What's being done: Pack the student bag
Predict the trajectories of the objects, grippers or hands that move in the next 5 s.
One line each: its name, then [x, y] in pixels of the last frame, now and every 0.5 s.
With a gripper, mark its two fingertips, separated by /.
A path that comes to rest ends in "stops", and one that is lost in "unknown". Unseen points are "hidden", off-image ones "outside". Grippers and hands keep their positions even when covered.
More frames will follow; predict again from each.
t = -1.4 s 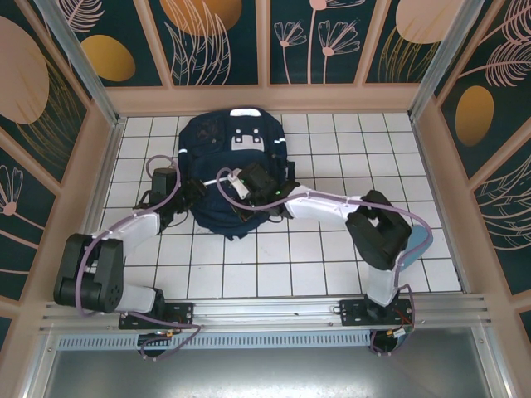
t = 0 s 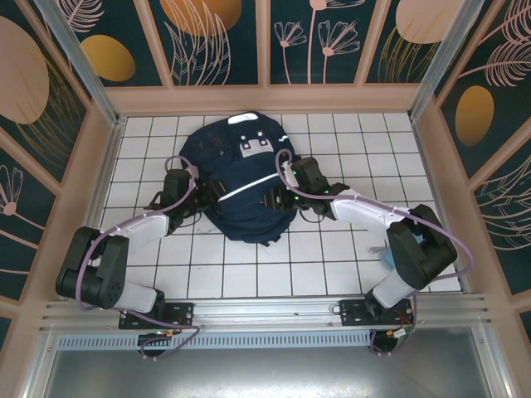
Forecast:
light blue pencil case: [406, 250] hidden hidden hidden hidden [406, 250] [394, 242] [375, 230] [355, 217] stops
left gripper: [222, 187]/[223, 191] [222, 188]/[223, 191] [222, 188]/[223, 191] [221, 186]/[223, 189] [220, 179]/[222, 183] [219, 173]/[222, 177] [233, 171]/[235, 175] [256, 172]/[258, 177] [280, 172]/[280, 179] [278, 174]/[279, 181] [277, 176]/[277, 182]
right gripper: [265, 201]/[265, 198] [263, 213]/[262, 210] [261, 224]/[259, 221] [278, 228]/[275, 224] [323, 219]/[321, 214] [368, 210]/[366, 204] [378, 205]/[379, 198] [365, 202]/[371, 194] [353, 200]/[363, 191] [344, 212]/[357, 209] [336, 223]/[351, 228]

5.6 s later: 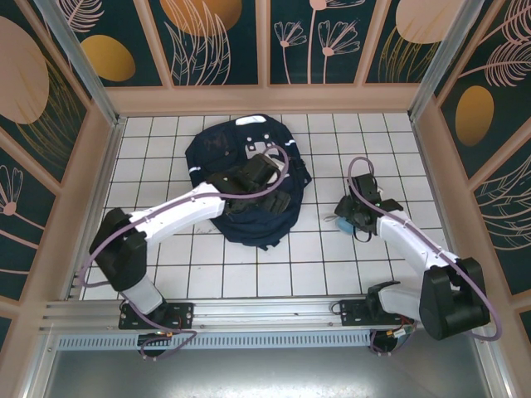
light blue pencil case: [353, 208] [353, 206] [348, 201] [299, 201] [280, 192] stops
left gripper: [279, 206]/[272, 209] [270, 206]/[265, 206] [261, 200]/[258, 199] [256, 193]/[252, 192] [253, 190]/[251, 190] [256, 185]/[254, 187] [259, 180]/[258, 183] [262, 176]/[261, 180] [272, 172]/[272, 176] [265, 185]/[264, 188] [261, 193]/[259, 195]
right gripper: [339, 213]/[356, 219] [339, 211]/[357, 216] [333, 204]/[353, 209] [290, 211]/[310, 209] [270, 198]/[291, 196] [269, 193]/[290, 192] [268, 189]/[288, 188] [266, 184]/[286, 184] [309, 206]/[288, 190] [302, 210]/[285, 192] [295, 211]/[280, 193]

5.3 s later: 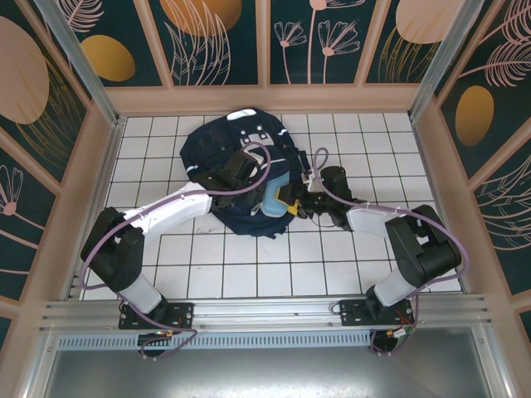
light blue pencil case: [277, 190] [275, 187] [269, 182] [264, 177] [263, 175] hidden hidden hidden hidden hidden hidden
left gripper: [259, 198]/[256, 200] [254, 200]/[251, 201] [249, 197]/[247, 197] [245, 194]/[243, 195] [245, 192]/[242, 193] [245, 190]/[242, 191] [245, 190]/[242, 191] [247, 188]/[245, 190] [263, 179]/[261, 183] [227, 170]/[228, 177] [216, 172]/[219, 182]
right gripper: [291, 211]/[277, 193] [290, 209]/[276, 193] [284, 204]/[271, 187] [277, 200]/[266, 182] [269, 194]/[260, 179] [261, 186]/[256, 176] [266, 185]/[258, 174] [261, 181]/[256, 173] [285, 195]/[269, 174] [256, 216]/[252, 204] [247, 216]/[242, 204]

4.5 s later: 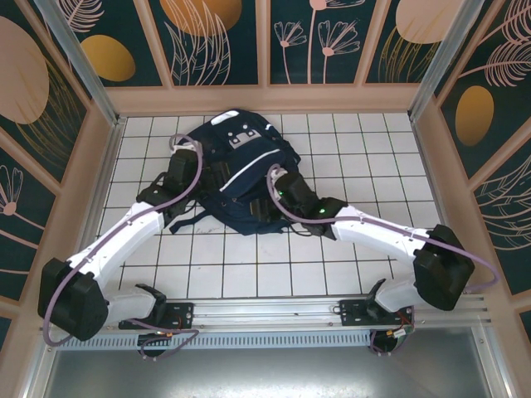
navy blue backpack: [236, 170] [236, 170] [236, 170] [236, 170] [237, 170] [238, 169] [239, 169] [234, 173] [226, 178] stops
left gripper: [227, 170]/[228, 177] [216, 172]/[219, 182] [205, 174]/[210, 187] [196, 189]/[203, 203] [204, 188]/[208, 195] [214, 186]/[217, 189] [220, 184]/[223, 187] [213, 183]/[216, 188] [202, 184]/[206, 190] [202, 189]/[205, 193] [203, 192]/[205, 195]
right gripper: [256, 216]/[252, 204] [247, 216]/[242, 204] [237, 216]/[231, 205] [239, 219]/[232, 209] [240, 218]/[236, 213] [252, 216]/[248, 212] [271, 205]/[269, 201] [265, 202]/[261, 197] [243, 207]/[238, 200] [235, 209]/[230, 203] [252, 206]/[249, 203]

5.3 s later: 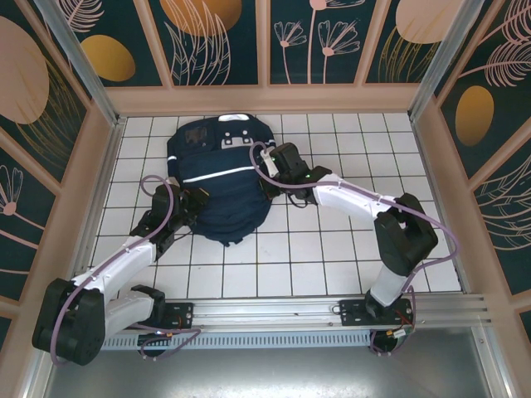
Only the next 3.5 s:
navy blue backpack: [223, 177] [223, 176] [221, 172] [228, 173] [238, 175] stops
left gripper: [204, 192]/[207, 196] [204, 192]/[207, 196] [204, 188]/[207, 192] [208, 185]/[211, 189] [214, 183]/[216, 187] [189, 188]/[202, 186] [156, 195]/[183, 185] [123, 201]/[163, 184]
right gripper: [268, 197]/[265, 193] [270, 182]/[268, 179] [267, 175]/[265, 172] [275, 174]/[273, 169] [285, 174]/[284, 168] [309, 176]/[322, 175] [337, 179]/[366, 185] [365, 182]/[411, 195]

